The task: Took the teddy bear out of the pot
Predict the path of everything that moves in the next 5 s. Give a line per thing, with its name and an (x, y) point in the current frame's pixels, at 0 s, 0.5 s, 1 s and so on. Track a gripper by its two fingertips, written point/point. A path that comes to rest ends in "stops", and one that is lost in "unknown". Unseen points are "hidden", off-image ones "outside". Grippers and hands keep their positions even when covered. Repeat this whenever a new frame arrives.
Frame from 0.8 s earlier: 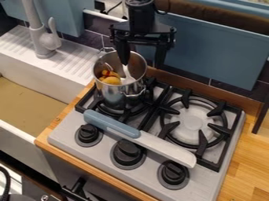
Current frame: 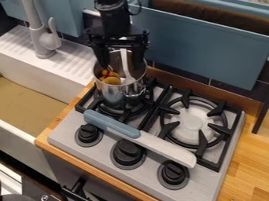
yellow teddy bear: (111, 79) (111, 79) (111, 79) (111, 79) (111, 79) (112, 79) (112, 80) (115, 74) (116, 64) (119, 53) (139, 50)
black robot gripper: (105, 68)/(137, 68) (101, 67)/(133, 69) (102, 68)/(134, 71) (100, 73)/(132, 77) (98, 80)/(131, 83) (102, 84)/(127, 86) (109, 82)/(123, 84) (111, 69)/(121, 71) (110, 53)/(121, 56) (112, 42)/(124, 44) (131, 37)/(143, 40)

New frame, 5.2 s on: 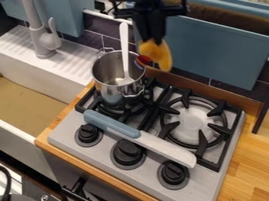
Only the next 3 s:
yellow teddy bear: (154, 55) (161, 72) (168, 90) (176, 107) (182, 111) (189, 110) (196, 110)
black robot gripper: (145, 42)/(158, 44) (155, 62)/(167, 65) (165, 82)/(177, 85) (175, 102)/(186, 105) (165, 92)/(184, 96) (150, 76)/(178, 79) (135, 59)/(173, 63)

